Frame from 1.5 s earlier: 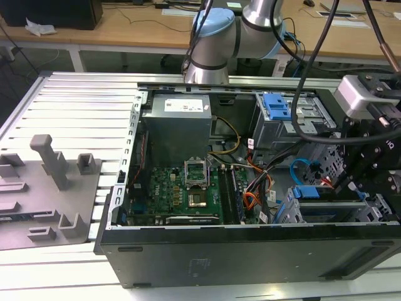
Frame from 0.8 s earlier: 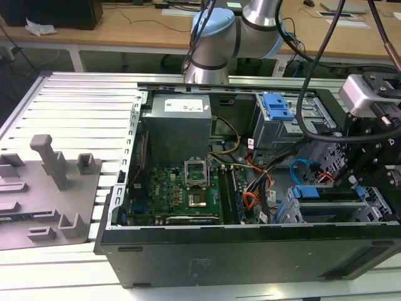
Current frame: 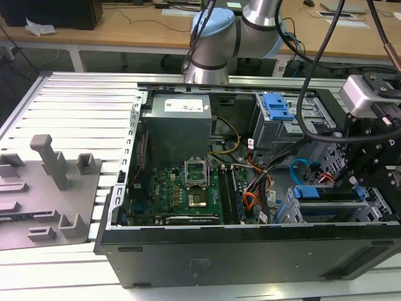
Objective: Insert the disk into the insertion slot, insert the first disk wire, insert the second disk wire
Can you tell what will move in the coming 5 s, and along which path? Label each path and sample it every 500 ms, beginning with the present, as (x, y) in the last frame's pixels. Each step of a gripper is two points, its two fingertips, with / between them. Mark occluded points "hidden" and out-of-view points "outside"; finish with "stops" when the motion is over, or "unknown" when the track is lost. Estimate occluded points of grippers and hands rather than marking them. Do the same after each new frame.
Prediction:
black robot gripper: (335, 184)/(338, 187) (335, 185)/(338, 188) (335, 185)/(338, 189) (336, 186)/(339, 189) (336, 186)/(339, 189) (338, 183)/(341, 186) (340, 180)/(343, 183) (342, 177)/(345, 180) (344, 174)/(348, 177) (350, 170)/(354, 174) (353, 167)/(357, 172)

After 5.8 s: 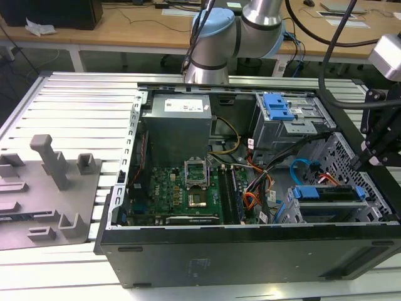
black robot gripper: (350, 164)/(355, 170) (350, 165)/(355, 171) (349, 169)/(354, 174) (346, 172)/(351, 178) (343, 176)/(347, 181) (340, 177)/(344, 183) (336, 178)/(341, 184) (333, 178)/(338, 185) (330, 179)/(335, 186) (328, 179)/(333, 186) (327, 178)/(334, 189)

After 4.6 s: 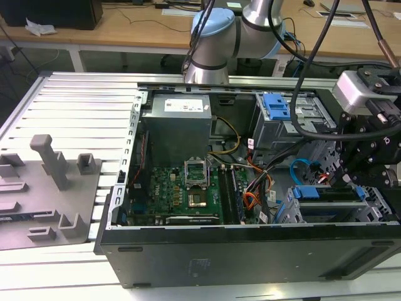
black robot gripper: (328, 179)/(333, 186) (327, 178)/(334, 189) (324, 173)/(333, 186) (320, 167)/(330, 177) (314, 165)/(324, 176) (309, 163)/(317, 175) (305, 162)/(312, 174) (306, 164)/(310, 172) (307, 171)/(310, 177) (309, 178)/(313, 182) (315, 180)/(318, 184)

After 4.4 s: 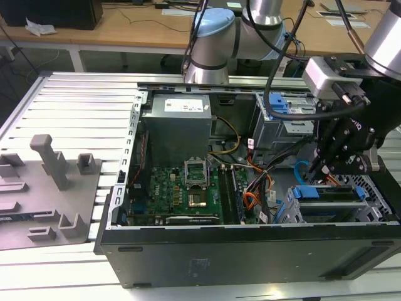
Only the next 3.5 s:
blue SATA data cable: (305, 172) (308, 172) (312, 173) (315, 173) stops
black robot gripper: (308, 177)/(311, 182) (313, 179)/(317, 184) (319, 181)/(323, 185) (324, 183)/(328, 187) (326, 182)/(330, 186) (329, 181)/(332, 185) (331, 180)/(335, 184) (332, 179)/(336, 183)

